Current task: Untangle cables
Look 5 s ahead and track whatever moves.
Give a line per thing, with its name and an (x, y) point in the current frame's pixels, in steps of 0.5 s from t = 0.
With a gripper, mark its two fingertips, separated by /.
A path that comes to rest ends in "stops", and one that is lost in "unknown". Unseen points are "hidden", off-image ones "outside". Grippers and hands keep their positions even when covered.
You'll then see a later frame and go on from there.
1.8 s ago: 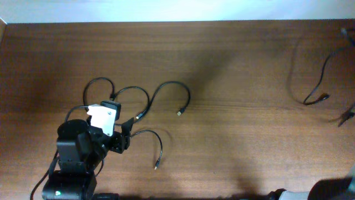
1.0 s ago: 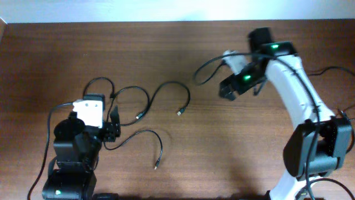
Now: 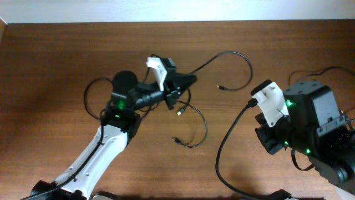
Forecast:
thin black cable: (208, 93) (242, 97) (238, 101) (241, 105) (288, 117) (344, 124) (340, 114) stops
black cable with gold plugs: (136, 103) (136, 103) (136, 103) (136, 103) (136, 103) (136, 103) (136, 103) (136, 103) (138, 103) (174, 99) (210, 94)
robot's left gripper: (195, 78)/(195, 78) (245, 73)/(249, 77) (144, 49)/(170, 59) (121, 81)/(149, 88) (121, 81)/(149, 88) (121, 83)/(149, 90) (104, 123)/(128, 121) (137, 114)/(145, 120) (146, 121)/(146, 121) (218, 77)/(220, 82) (112, 73)/(124, 74)
robot's right gripper: (257, 117)/(257, 117) (262, 129)/(262, 129) (233, 111)/(248, 102) (203, 73)/(218, 80) (267, 45)/(268, 45) (328, 51)/(353, 64) (203, 105)/(226, 85) (206, 149)/(225, 120) (206, 149)/(225, 121) (207, 148)/(227, 120) (204, 128)/(228, 102)

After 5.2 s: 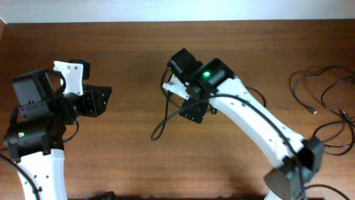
black cable with gold plugs: (210, 94) (210, 94) (210, 94) (253, 81) (297, 67) (341, 116) stops
robot's left gripper: (95, 87)/(111, 88) (98, 97)/(114, 98) (98, 97)/(115, 99) (97, 97)/(115, 99) (98, 98)/(115, 99) (105, 98)/(118, 101) (92, 138)/(117, 147) (92, 139)/(117, 148) stops
robot's right gripper: (191, 114)/(203, 88) (202, 100)/(223, 94) (201, 114)/(205, 97) (198, 116)/(198, 116) (285, 15)/(285, 15) (351, 46)/outside (314, 138)/outside outside/(288, 197) (238, 146)/(261, 129) (250, 126)/(277, 121) (246, 127)/(274, 120)

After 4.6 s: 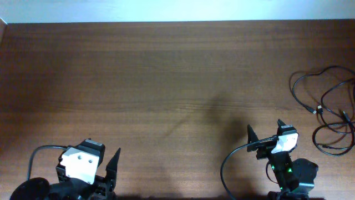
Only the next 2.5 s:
robot's left gripper: (92, 140)/(119, 149) (90, 139)/(121, 149) (108, 116)/(138, 132) (108, 113)/(140, 125) (97, 121)/(128, 123) (97, 121)/(128, 123)

